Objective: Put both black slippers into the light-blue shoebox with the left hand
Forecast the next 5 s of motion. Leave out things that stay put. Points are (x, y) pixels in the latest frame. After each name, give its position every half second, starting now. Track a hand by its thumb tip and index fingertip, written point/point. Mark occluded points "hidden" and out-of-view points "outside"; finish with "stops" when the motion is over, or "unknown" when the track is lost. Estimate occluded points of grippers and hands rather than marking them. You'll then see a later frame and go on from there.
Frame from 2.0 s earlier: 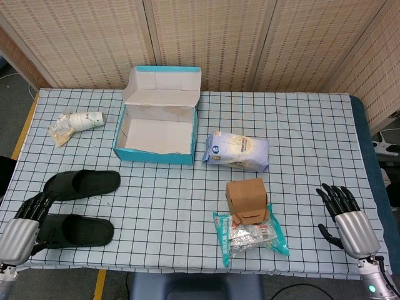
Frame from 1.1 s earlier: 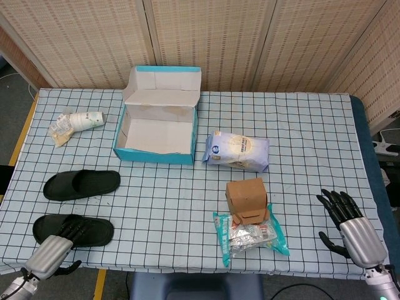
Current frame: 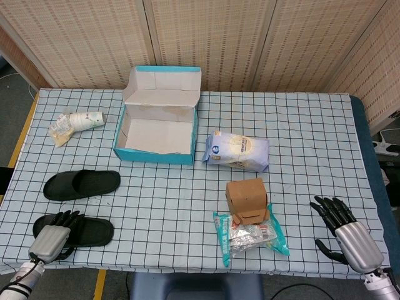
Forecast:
black slipper: (73, 231) (71, 230) (76, 224) (87, 206) (123, 168) (169, 141) (184, 128) (181, 129) (163, 128) (155, 136) (159, 151)
light-blue shoebox: (159, 119) (159, 119) (159, 119) (159, 119) (159, 119) (159, 119) (159, 119) (159, 119) (159, 119) (158, 121) (161, 128)
left robot hand: (73, 246)/(84, 215) (71, 244)/(81, 214) (73, 238)/(81, 211) (83, 222)/(90, 192) (119, 184)/(125, 154) (162, 156)/(169, 126) (180, 141)/(185, 114) (178, 140)/(184, 115) (163, 139)/(168, 114) (154, 147)/(160, 123) (158, 162)/(166, 140)
right robot hand: (316, 241)/(311, 203) (316, 241)/(309, 204) (315, 241)/(309, 204) (314, 242)/(307, 205) (315, 239)/(308, 202) (318, 234)/(311, 197) (319, 232)/(313, 196) (320, 233)/(314, 197) (318, 236)/(311, 199) (317, 237)/(310, 201) (316, 238)/(309, 202)

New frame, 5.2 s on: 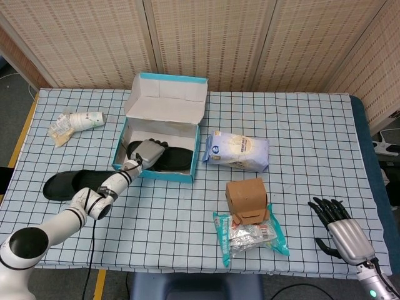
black slipper: (160, 156) (153, 164) stops
black slipper: (81, 185) (74, 187) (72, 187) (72, 187) (72, 187) (72, 187) (72, 188) (69, 200) (66, 217) stops
light-blue shoebox: (162, 130) (155, 137) stops
left robot hand: (159, 167)/(168, 146) (150, 175)/(165, 151) (150, 175)/(167, 148) (134, 178)/(151, 149) (89, 191)/(104, 161) (79, 203)/(90, 173) (74, 203)/(84, 175) (71, 199)/(79, 180) (68, 197)/(76, 182) (68, 220)/(78, 190) (69, 235)/(79, 201)
right robot hand: (316, 239)/(309, 202) (315, 241)/(306, 205) (315, 243)/(305, 206) (314, 245)/(305, 208) (312, 249)/(301, 212) (310, 251)/(299, 215) (309, 251)/(298, 216) (309, 252)/(298, 216) stops

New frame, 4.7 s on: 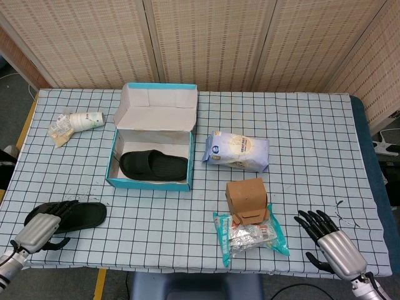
black slipper: (153, 166) (153, 166) (153, 166) (153, 166) (153, 166) (153, 166) (153, 166) (150, 166) (145, 166) (154, 167) (154, 167)
black slipper: (66, 217) (66, 217) (66, 213) (60, 209) (86, 186) (150, 141) (159, 135) (149, 143) (145, 155) (151, 152) (150, 145)
left robot hand: (69, 239)/(78, 201) (69, 232)/(80, 200) (64, 228)/(71, 201) (61, 224)/(68, 202) (94, 200)/(92, 184) (149, 164)/(154, 148) (157, 152)/(163, 136) (152, 160)/(159, 145) (149, 173)/(158, 157) (152, 166)/(164, 148) (148, 164)/(161, 140)

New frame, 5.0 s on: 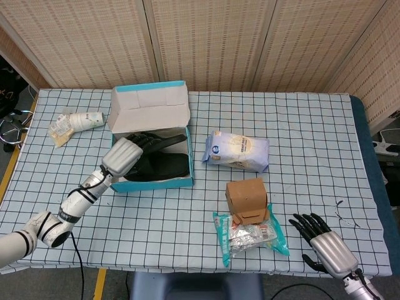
black slipper: (154, 167) (154, 167) (154, 167) (154, 167) (155, 166) (155, 165) (153, 164) (152, 164) (152, 164) (152, 164) (141, 165)
black slipper: (150, 145) (150, 145) (150, 145) (150, 145) (149, 144) (147, 144) (145, 144) (144, 145) (143, 144) (143, 143) (136, 145)
light-blue shoebox: (151, 137) (151, 137) (151, 137) (151, 137) (150, 136) (145, 135) (142, 134) (141, 135) (141, 135) (141, 135) (136, 133)
left robot hand: (148, 164)/(161, 140) (144, 175)/(158, 154) (143, 176)/(159, 154) (146, 172)/(161, 150) (149, 170)/(163, 147) (150, 172)/(163, 148) (149, 173)/(162, 151) (147, 172)/(161, 149) (144, 170)/(159, 144) (137, 167)/(151, 142) (132, 170)/(145, 146)

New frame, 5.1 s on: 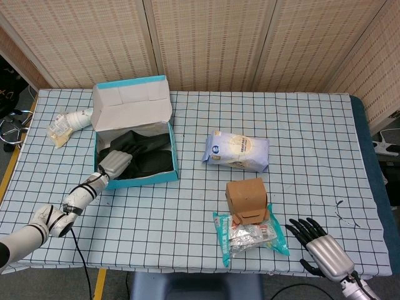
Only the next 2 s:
black slipper: (139, 165) (137, 164) (139, 165) (146, 167) (149, 167)
left robot hand: (131, 171)/(144, 148) (130, 176)/(143, 153) (129, 177)/(143, 153) (132, 171)/(147, 143) (118, 194)/(132, 162)

